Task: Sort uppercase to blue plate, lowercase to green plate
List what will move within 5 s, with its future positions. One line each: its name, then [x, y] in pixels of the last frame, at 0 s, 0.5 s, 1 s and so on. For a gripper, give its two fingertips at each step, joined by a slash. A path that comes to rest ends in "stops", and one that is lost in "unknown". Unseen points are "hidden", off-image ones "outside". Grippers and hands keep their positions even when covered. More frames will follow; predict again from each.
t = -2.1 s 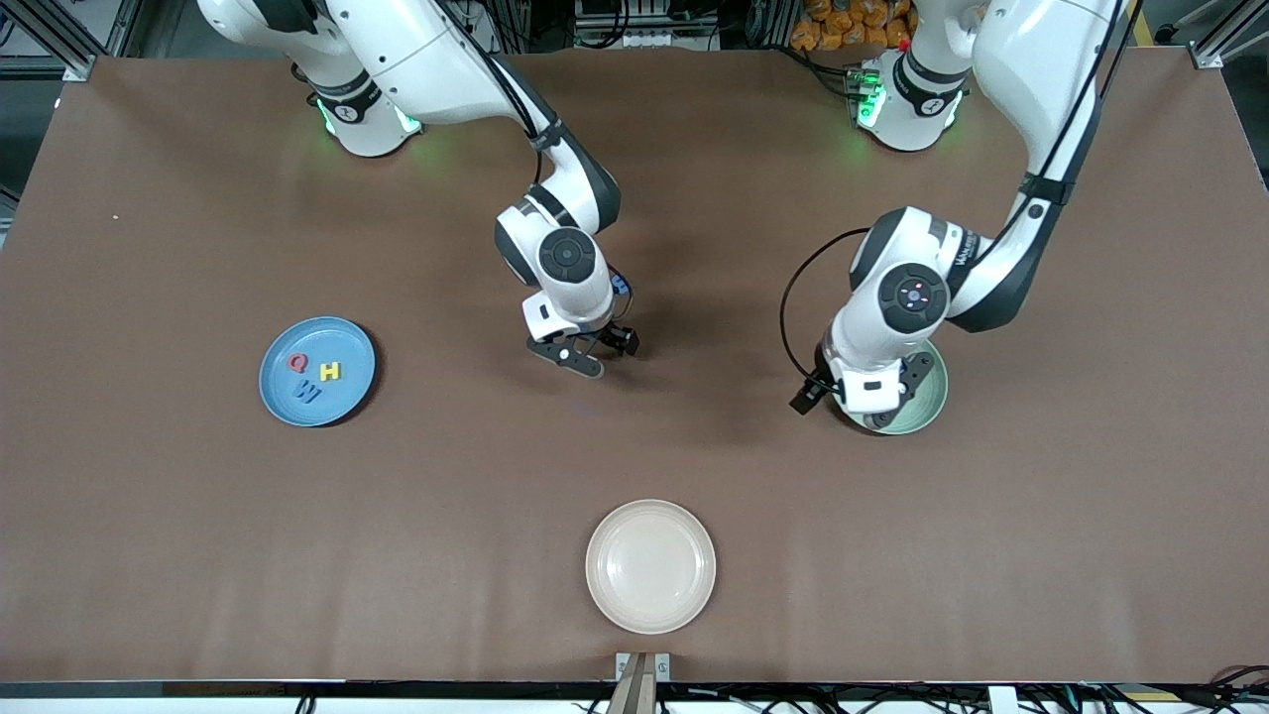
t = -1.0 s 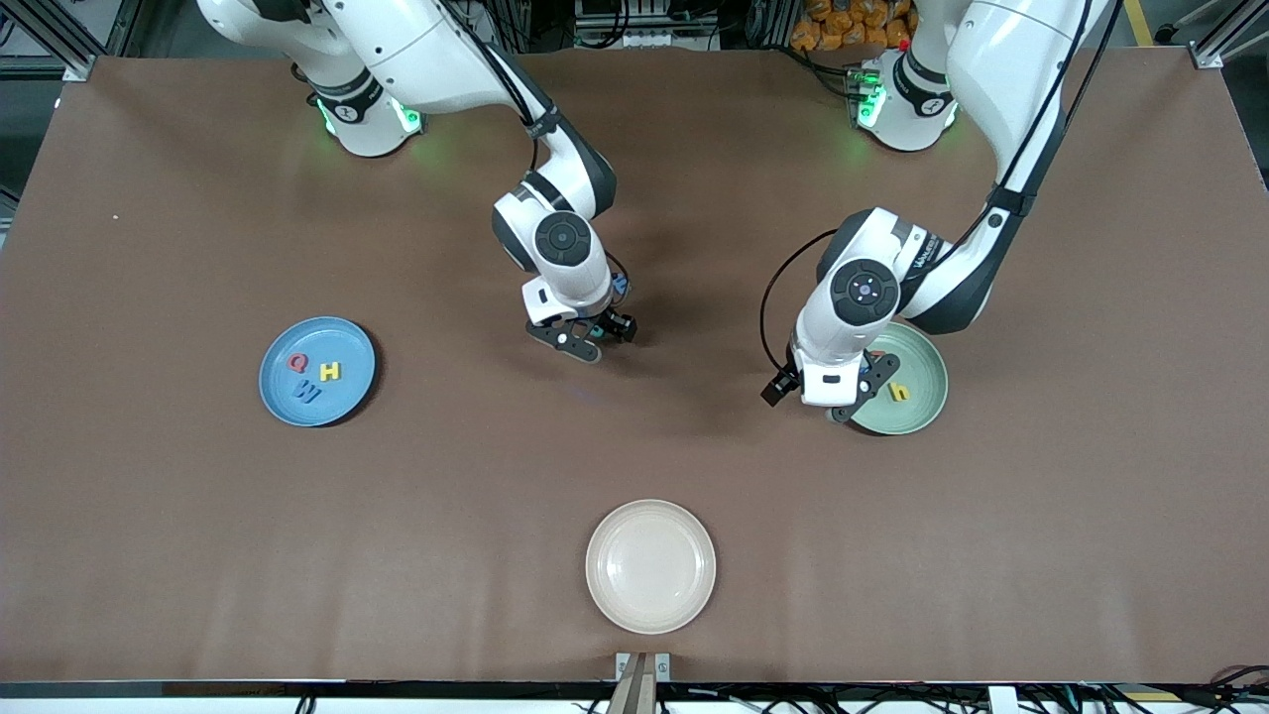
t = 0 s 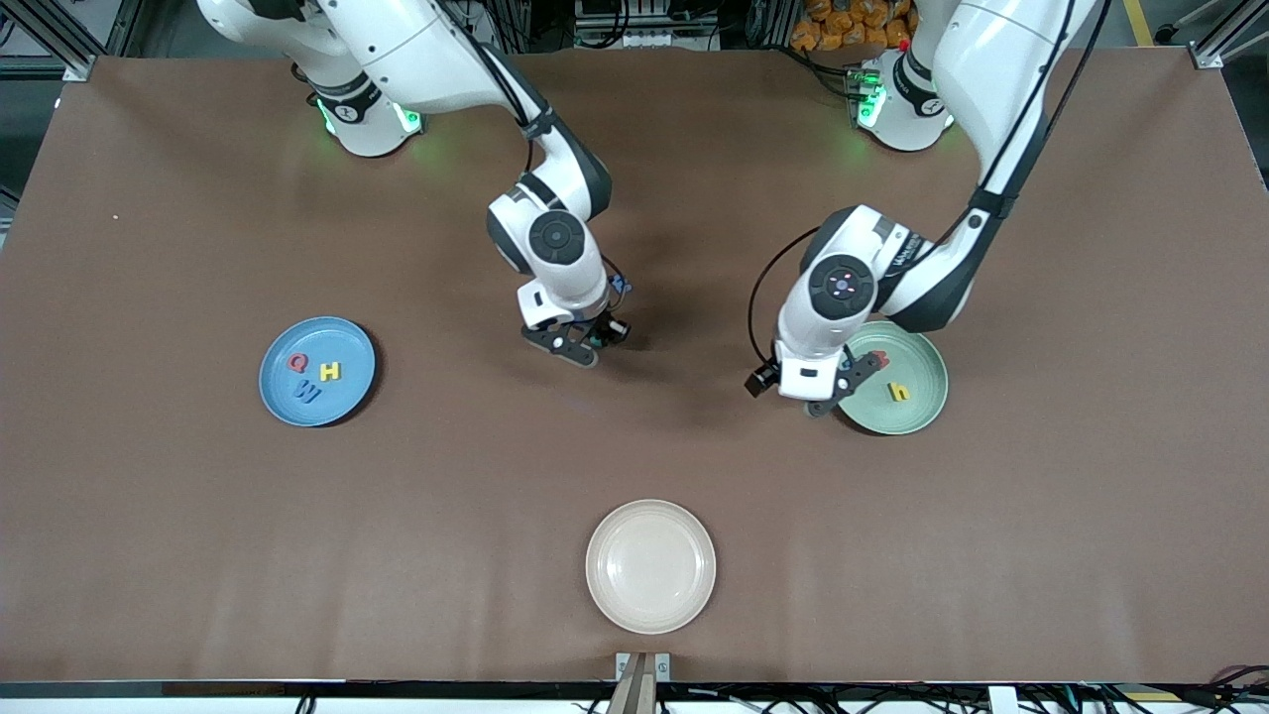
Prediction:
green letter R: [591, 331] hidden hidden hidden hidden [345, 389] stops
robot's left gripper: [761, 390]/[801, 357] [723, 365]/[763, 335] [645, 305]/[686, 278] [615, 297]/[654, 270] [605, 302]/[641, 271] [600, 293]/[635, 262] [606, 295]/[633, 271] [613, 291]/[627, 278] [614, 291]/[626, 280] [616, 301]/[629, 290] [629, 305]/[639, 296]
robot's right gripper: [591, 334]/[604, 340] [503, 380]/[516, 388] [381, 385]/[395, 393] [315, 369]/[330, 377] [298, 355]/[344, 378] [215, 355]/[268, 374] [162, 331]/[227, 338] [120, 320]/[198, 319] [56, 296]/[143, 286] [47, 263]/[129, 258] [59, 253]/[141, 249]

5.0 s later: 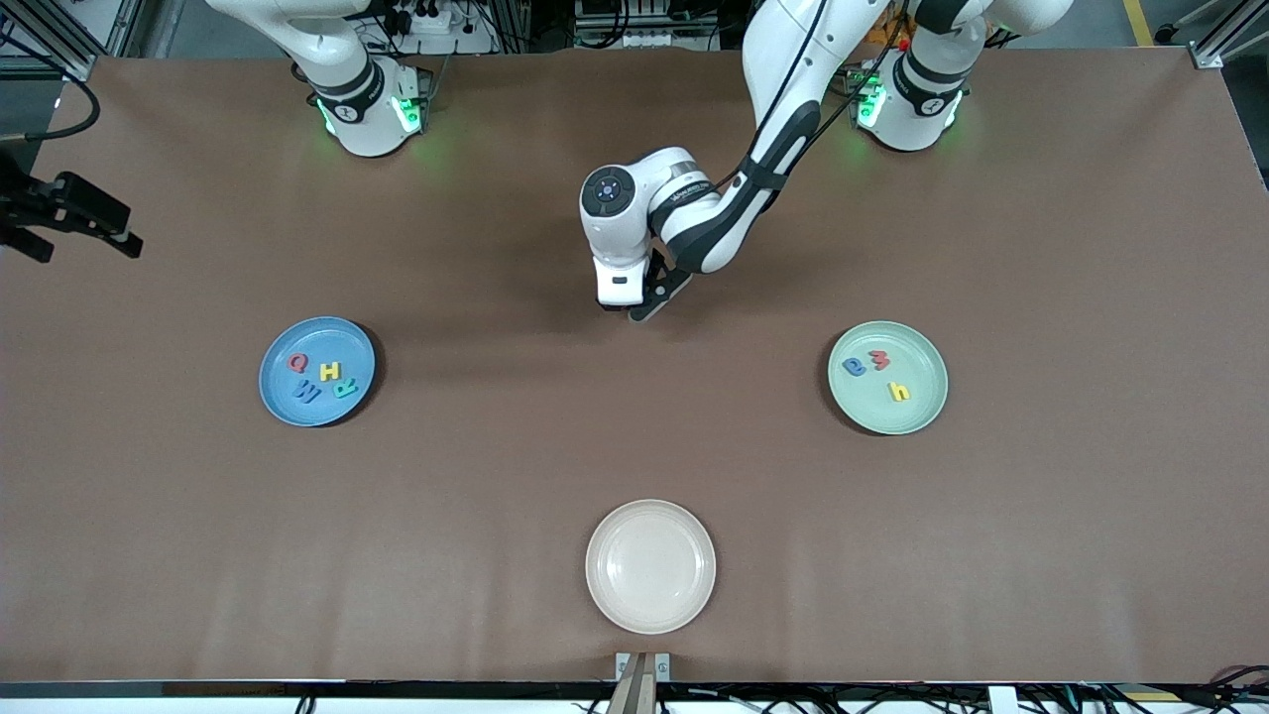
robot's left gripper: [628, 305]/[638, 296] [635, 305]/[645, 295] [710, 324]/[722, 315] [810, 341]/[822, 333] [887, 330]/[901, 322] [925, 352]/[940, 345] [902, 356]/[943, 338] [908, 371]/[954, 351] [1004, 346]/[1063, 327] [1089, 320]/[1158, 304] [1131, 309]/[1206, 297]
robot's right gripper: [57, 255]/[139, 251] [73, 246]/[153, 242] [96, 251]/[177, 246] [97, 261]/[180, 256] [90, 264]/[174, 260] [85, 264]/[170, 260] [78, 269]/[164, 266] [81, 280]/[166, 277] [79, 281]/[165, 279] [68, 281]/[153, 280] [68, 281]/[153, 280]

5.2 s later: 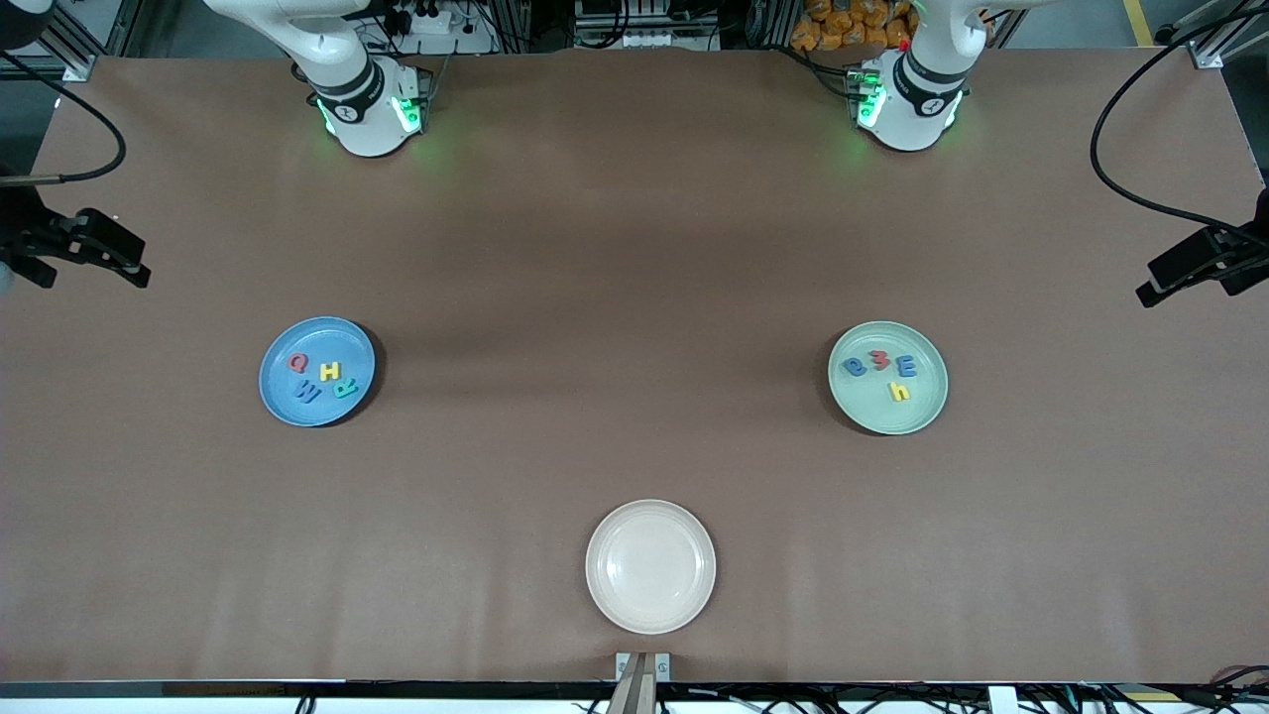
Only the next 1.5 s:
robot's right gripper: [59, 281]/[145, 280] [31, 273]/[119, 275] stops

